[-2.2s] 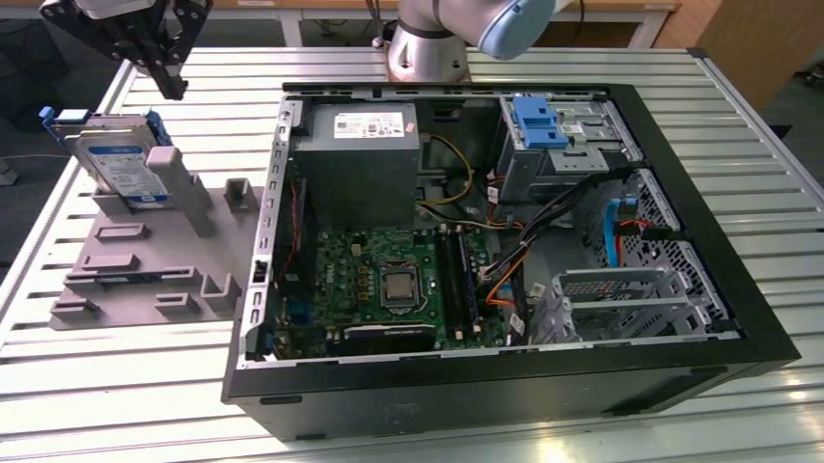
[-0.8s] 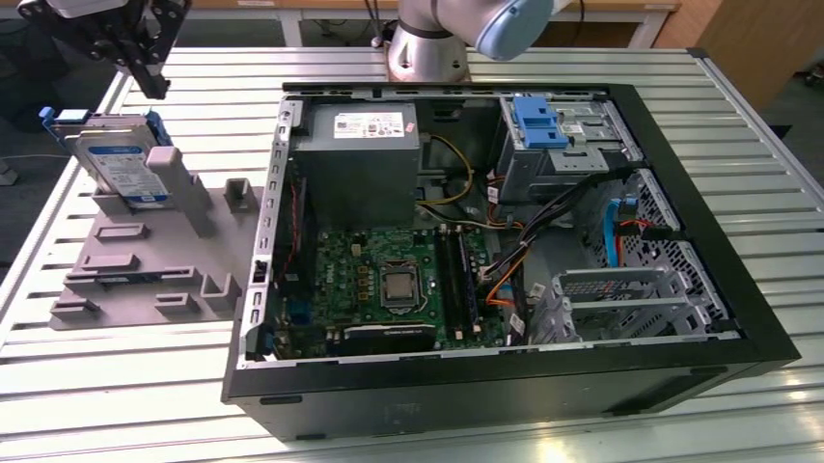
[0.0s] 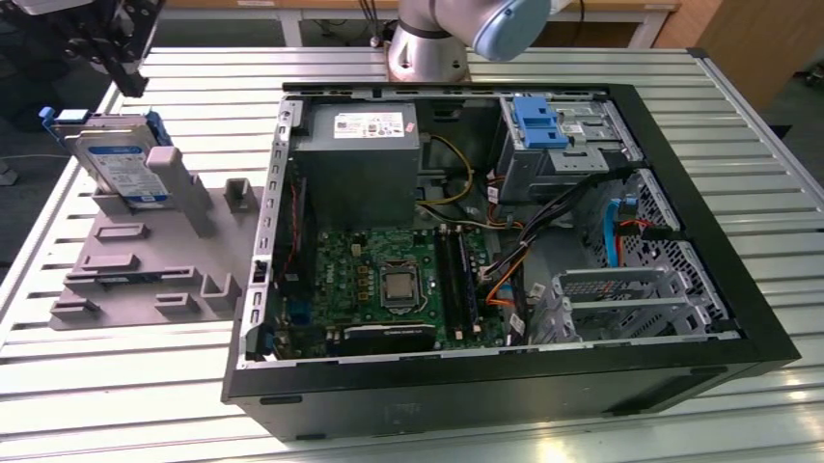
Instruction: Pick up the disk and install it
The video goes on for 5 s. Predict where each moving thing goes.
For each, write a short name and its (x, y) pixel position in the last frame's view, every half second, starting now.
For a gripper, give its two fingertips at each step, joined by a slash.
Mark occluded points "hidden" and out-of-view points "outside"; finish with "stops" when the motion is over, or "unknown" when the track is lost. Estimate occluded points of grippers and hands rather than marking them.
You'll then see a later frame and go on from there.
black robot gripper: (133, 95)/(142, 85) (113, 91)/(123, 81) (94, 87)/(104, 77) (75, 83)/(85, 73) (55, 79)/(66, 70) (48, 77)/(58, 68) stops

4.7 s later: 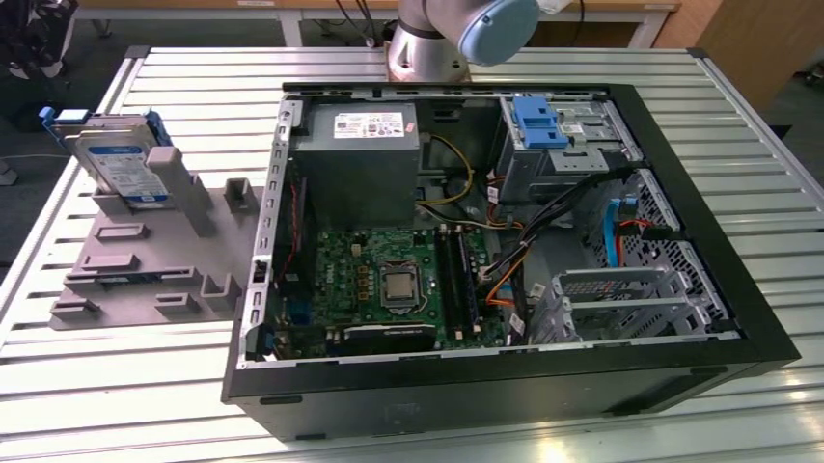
black robot gripper: (48, 77)/(58, 68) (48, 77)/(58, 68) (48, 77)/(58, 68) (48, 77)/(58, 68) (46, 81)/(59, 65) (44, 86)/(61, 61) (42, 90)/(63, 58) (40, 94)/(64, 55) (43, 97)/(65, 54) (47, 98)/(66, 55) (50, 100)/(66, 55)

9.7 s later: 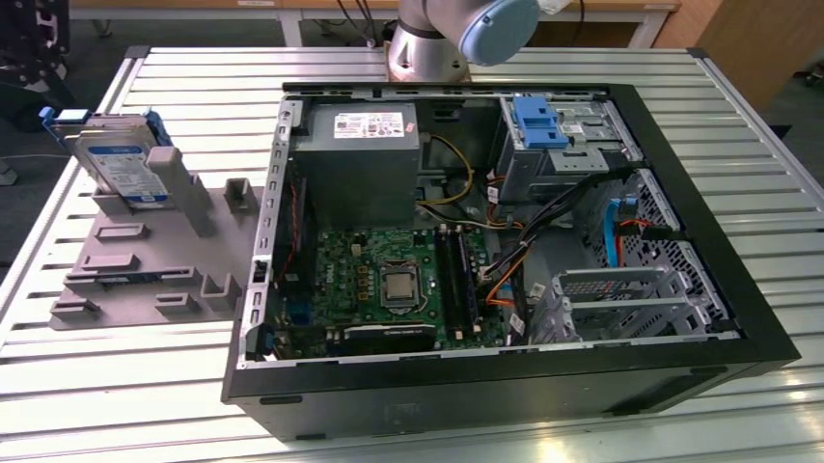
black robot gripper: (67, 107)/(59, 64) (68, 108)/(58, 66) (68, 109)/(57, 68) (66, 115)/(63, 74) (63, 122)/(70, 81) (59, 130)/(77, 90) (61, 133)/(79, 94) (63, 136)/(81, 99) (64, 139)/(82, 103) (66, 141)/(84, 107) (69, 144)/(86, 111)

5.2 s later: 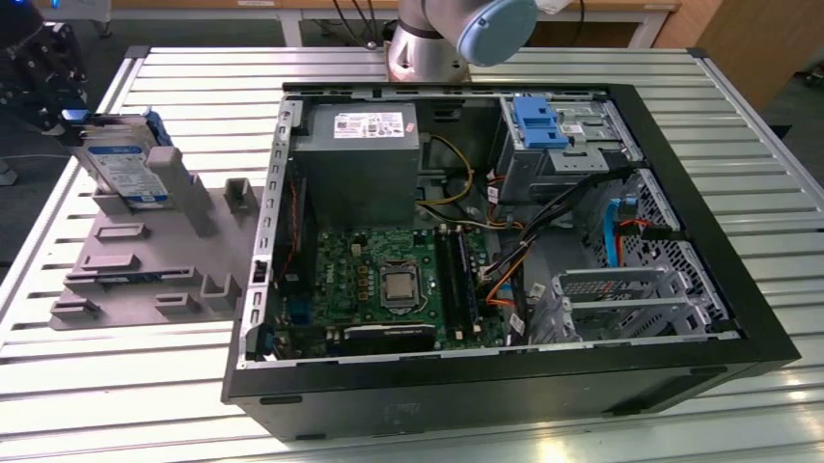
black robot gripper: (71, 145)/(86, 113) (73, 147)/(88, 115) (75, 149)/(89, 117) (76, 151)/(90, 119) (77, 152)/(91, 119) (78, 153)/(92, 120) (78, 153)/(93, 121) (78, 154)/(93, 122) (78, 155)/(94, 123) (80, 155)/(93, 127) (81, 154)/(92, 132)

